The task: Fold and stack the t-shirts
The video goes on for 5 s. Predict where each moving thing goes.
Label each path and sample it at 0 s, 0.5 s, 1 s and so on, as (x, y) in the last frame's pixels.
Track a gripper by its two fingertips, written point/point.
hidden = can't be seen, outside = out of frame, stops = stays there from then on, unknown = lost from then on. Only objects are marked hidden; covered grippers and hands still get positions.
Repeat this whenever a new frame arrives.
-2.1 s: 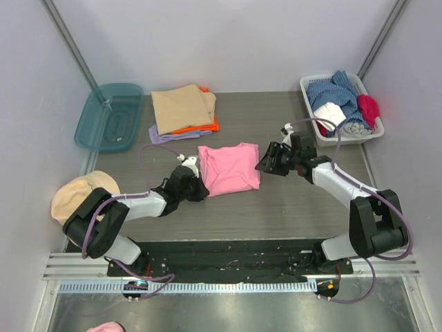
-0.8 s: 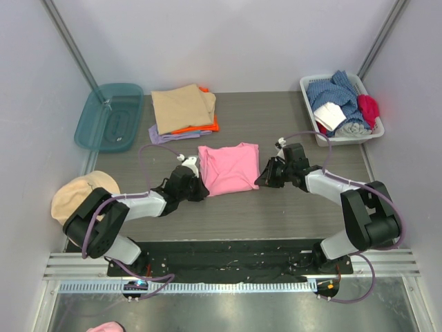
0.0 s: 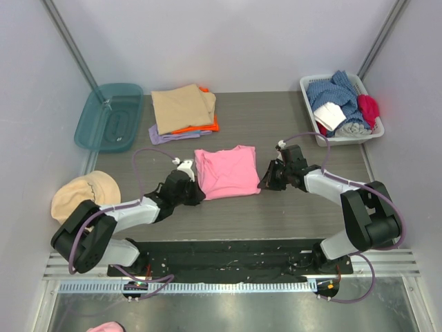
robot's left gripper: (203, 195)/(204, 195) (202, 195)/(203, 195) (197, 191)/(207, 191) (198, 172)/(208, 172) (200, 164)/(208, 164) (203, 165)/(210, 165) (203, 160)/(210, 160) (207, 162)/(208, 162) (204, 158)/(204, 158) (194, 150)/(205, 149) (173, 175)/(185, 171)
robot's right gripper: (261, 186)/(261, 186) (261, 187)/(261, 187) (257, 186)/(263, 188) (250, 160)/(260, 162) (249, 148)/(258, 150) (249, 150)/(257, 152) (249, 152)/(256, 154) (251, 153)/(252, 153) (254, 152)/(254, 152) (252, 145)/(260, 147) (219, 163)/(229, 161)

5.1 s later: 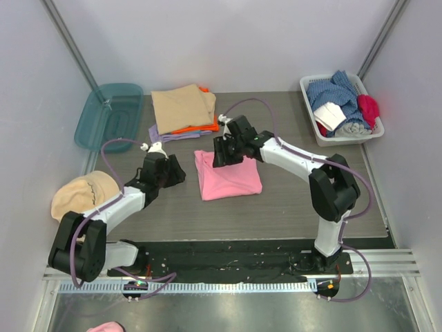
robot's left gripper: (173, 177)/(184, 173) (169, 180)/(180, 176) (168, 182)/(179, 177) (168, 182)/(179, 178) (168, 182)/(179, 177) (167, 182)/(179, 177) (168, 185)/(179, 180) (173, 185)/(184, 180) (184, 182)/(194, 178) (200, 172)/(208, 168) (200, 175)/(209, 171)
robot's right gripper: (215, 165)/(224, 163) (199, 181)/(212, 176) (194, 181)/(207, 176) (197, 181)/(208, 176) (196, 176)/(209, 170) (187, 162)/(200, 156) (192, 165)/(204, 159) (198, 167)/(211, 160) (215, 132)/(232, 128) (250, 164)/(266, 162) (263, 164)/(279, 163)

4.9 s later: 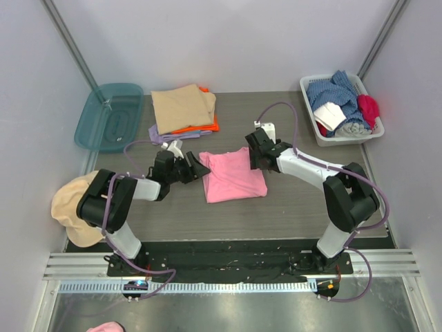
pink t-shirt: (233, 176) (233, 176) (234, 176) (235, 175) (236, 174) (240, 167) (244, 156) (245, 141) (234, 116) (215, 106) (202, 100)
robot's left gripper: (201, 174)/(209, 170) (201, 177)/(210, 173) (205, 176)/(215, 173) (211, 174)/(220, 171) (220, 173)/(221, 173) (230, 166)/(231, 166) (232, 146)/(232, 146) (237, 130)/(237, 130) (228, 104)/(229, 104) (204, 95)/(204, 95) (190, 94)/(190, 94)
robot's right gripper: (259, 163)/(275, 162) (265, 171)/(281, 170) (262, 171)/(277, 170) (260, 171)/(276, 170) (260, 171)/(276, 170) (264, 173)/(279, 173) (270, 171)/(288, 174) (273, 178)/(291, 180) (274, 184)/(292, 187) stops

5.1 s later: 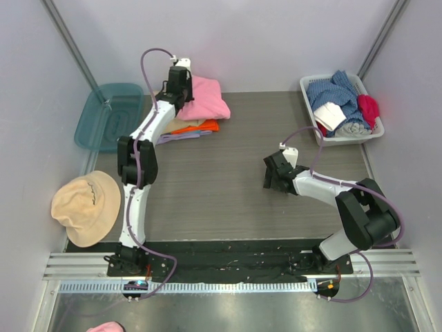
pink t-shirt: (201, 99) (192, 98) (186, 101) (179, 102) stops
robot's left gripper: (187, 93)/(188, 93) (176, 92)/(177, 92) (168, 97)/(169, 97) (158, 100)/(158, 100) (164, 102)/(165, 102) (154, 106)/(173, 104) (145, 86)/(168, 83) (165, 106)/(185, 103) (166, 111)/(184, 107) (155, 93)/(173, 88) (158, 103)/(175, 97)
robot's right gripper: (271, 184)/(289, 187) (271, 184)/(289, 187) (271, 184)/(289, 187) (270, 183)/(288, 186) (270, 183)/(288, 186) (270, 183)/(288, 186) (269, 183)/(287, 186) (258, 169)/(276, 170) (261, 175)/(278, 176) stops

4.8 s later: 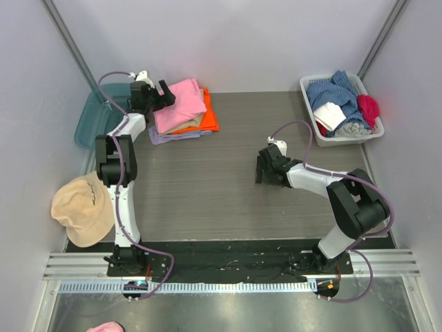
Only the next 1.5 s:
robot's left gripper: (158, 102)/(175, 96) (153, 100)/(171, 94) (138, 85)/(160, 79) (146, 154)/(169, 148)
robot's right gripper: (261, 179)/(278, 180) (260, 178)/(278, 179) (259, 168)/(281, 170) (267, 171)/(291, 174)

